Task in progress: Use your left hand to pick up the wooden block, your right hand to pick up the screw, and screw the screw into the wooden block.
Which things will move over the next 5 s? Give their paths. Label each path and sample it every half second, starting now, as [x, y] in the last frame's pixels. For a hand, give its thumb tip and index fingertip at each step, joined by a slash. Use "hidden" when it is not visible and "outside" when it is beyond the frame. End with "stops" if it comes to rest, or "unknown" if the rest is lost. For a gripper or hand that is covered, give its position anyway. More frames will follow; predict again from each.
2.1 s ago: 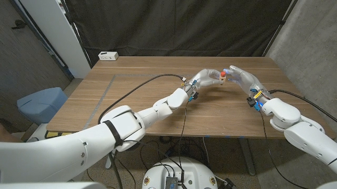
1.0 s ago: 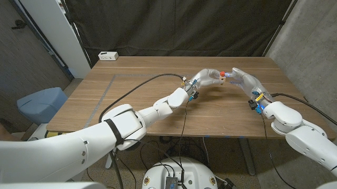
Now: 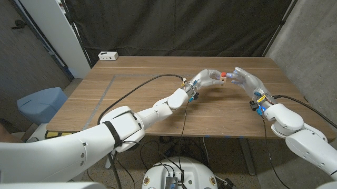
right hand: [226, 75]/[231, 74] [226, 74]/[229, 72] [226, 74]/[226, 71] [226, 74]/[224, 71] [226, 74]/[223, 71] [226, 74]/[224, 71] [227, 75]/[226, 72] [226, 75]/[227, 73] stops

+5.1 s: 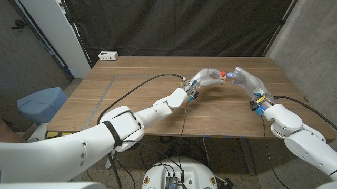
right hand: [227, 75]/[229, 74] [227, 73]/[228, 71] [227, 71]/[227, 69] [226, 69]/[226, 67] [225, 69]/[225, 67] [225, 70]/[224, 67] [225, 71]/[223, 68] [225, 72]/[223, 69] [225, 72]/[224, 70] [224, 73]/[224, 71] [224, 74]/[227, 72]

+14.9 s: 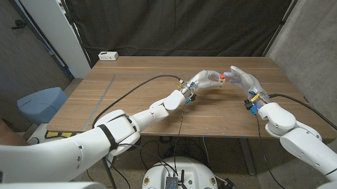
right hand: [224, 75]/[224, 73] [224, 76]/[225, 73] [223, 76]/[226, 74] [222, 77]/[227, 74] [222, 78]/[229, 74] [225, 77]/[232, 74] [228, 75]/[229, 73] [227, 75]/[227, 73] [226, 75]/[225, 73] stops

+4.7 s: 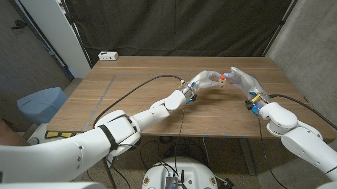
right hand: [225, 76]/[224, 74] [226, 76]/[225, 74] [226, 77]/[226, 75] [225, 77]/[227, 75] [225, 78]/[229, 75] [224, 79]/[231, 76] [225, 79]/[232, 76] [227, 78]/[233, 75] [228, 76]/[229, 74] [225, 75]/[225, 73] [226, 76]/[224, 74]

